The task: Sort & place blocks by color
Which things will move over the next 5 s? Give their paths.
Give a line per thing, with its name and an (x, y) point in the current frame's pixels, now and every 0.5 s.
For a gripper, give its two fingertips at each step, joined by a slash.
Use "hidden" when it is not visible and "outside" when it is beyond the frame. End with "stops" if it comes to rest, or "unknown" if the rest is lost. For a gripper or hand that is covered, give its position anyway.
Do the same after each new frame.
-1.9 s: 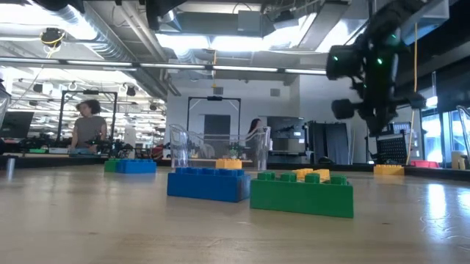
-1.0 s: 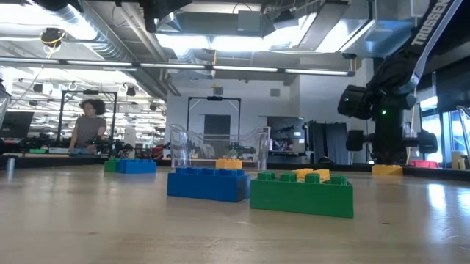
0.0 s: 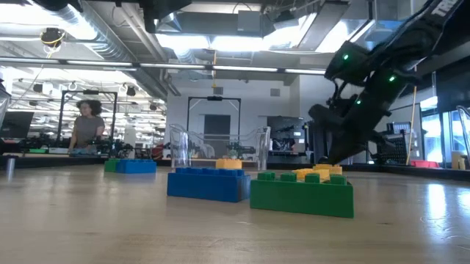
yellow toy brick: (328, 171) (338, 172) (342, 172) (339, 173) (338, 173) (364, 165) (334, 121) (295, 60) (263, 34) (239, 64) (223, 93)
robot's left gripper: (192, 0)/outside (192, 1)/outside (192, 1)/outside (191, 3)/outside (191, 3)/outside (191, 3)/outside (192, 2)/outside outside outside outside outside
robot's right gripper: (331, 167)/(331, 167) (324, 115)/(326, 117) (346, 113)/(337, 122) (355, 174)/(329, 170) (353, 179)/(331, 175) (366, 169)/(356, 168) (350, 131)/(348, 134) (267, 20)/(267, 33) (267, 20)/(267, 33) (246, 39)/(248, 48) (225, 120)/(232, 122)

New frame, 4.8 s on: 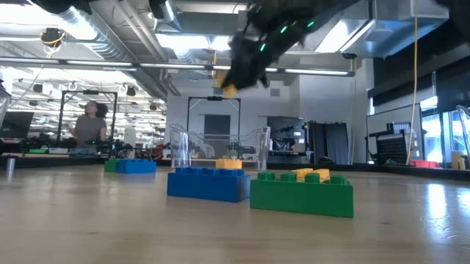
yellow toy brick: (225, 82) (220, 109) (216, 135) (211, 161) stops
robot's left gripper: outside outside outside outside outside outside outside (148, 88)/(159, 80) (127, 140)/(141, 137) (124, 148)/(141, 146) (118, 162)/(137, 163)
robot's right gripper: (224, 88)/(229, 92) (228, 140)/(236, 142) (223, 138)/(239, 143) (220, 117)/(235, 125) (259, 40)/(265, 61) outside/(275, 0) outside outside outside/(275, 3) stops

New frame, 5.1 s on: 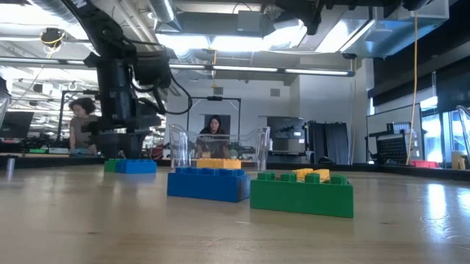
green toy brick: (116, 166) (113, 166) (161, 95) (203, 12) (222, 7) (223, 4) (223, 4) (255, 13) (273, 6) (292, 2) hidden
robot's left gripper: (116, 164)/(134, 166) (117, 166)/(127, 167) (160, 101)/(165, 96) (208, 25)/(210, 14) (228, 7)/outside (230, 0)/outside outside (218, 9)/outside outside stops
robot's right gripper: outside/(275, 4) outside/(275, 4) outside/(275, 10) outside/(253, 33) outside/(224, 26) outside/(217, 14) outside/(217, 7) (248, 10)/(249, 22) outside/(266, 12) outside/(283, 6) outside

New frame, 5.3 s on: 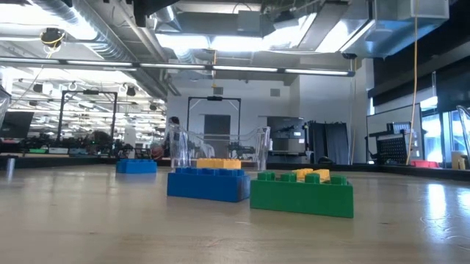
robot's left gripper: outside outside (178, 1)/outside (178, 1)/outside (178, 1)/outside (178, 1)/outside (179, 1)/outside outside outside (175, 60)/(182, 42) (125, 151)/(140, 146)
robot's right gripper: outside outside outside outside outside outside outside/(306, 35) outside/(258, 15) outside/(257, 15) outside/(258, 17) outside/(258, 19)

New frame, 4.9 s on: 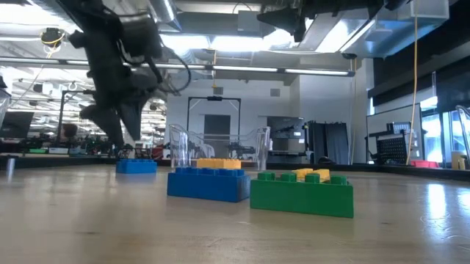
blue toy brick: (137, 166) (137, 166) (135, 166) (145, 142) (168, 31) hidden hidden hidden hidden hidden hidden
robot's left gripper: (123, 144)/(138, 138) (124, 167)/(139, 165) (121, 172)/(134, 173) (135, 148)/(142, 146) (173, 46)/(177, 38) outside outside outside outside outside outside
robot's right gripper: outside/(258, 19) outside/(258, 21) outside/(258, 21) outside/(258, 22) outside/(258, 22) outside/(258, 22) outside/(258, 22) outside/(258, 19) (258, 6)/(258, 6) (258, 7)/(258, 7) (260, 18)/(260, 18)

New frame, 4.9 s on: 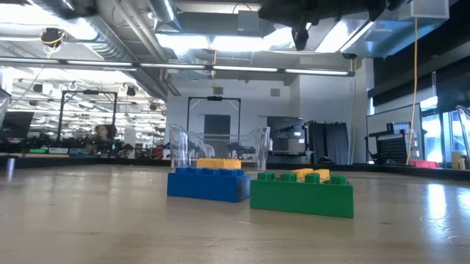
robot's left gripper: outside outside outside outside outside outside outside (200, 10)/outside stops
robot's right gripper: (259, 16)/(259, 16) (261, 26)/(261, 26) (262, 29)/(262, 29) (262, 30)/(262, 30) (262, 30)/(262, 30) (262, 27)/(262, 27) (262, 23)/(262, 23) (263, 11)/(263, 11) (263, 12)/(263, 12) (263, 11)/(263, 11) outside/(257, 21)

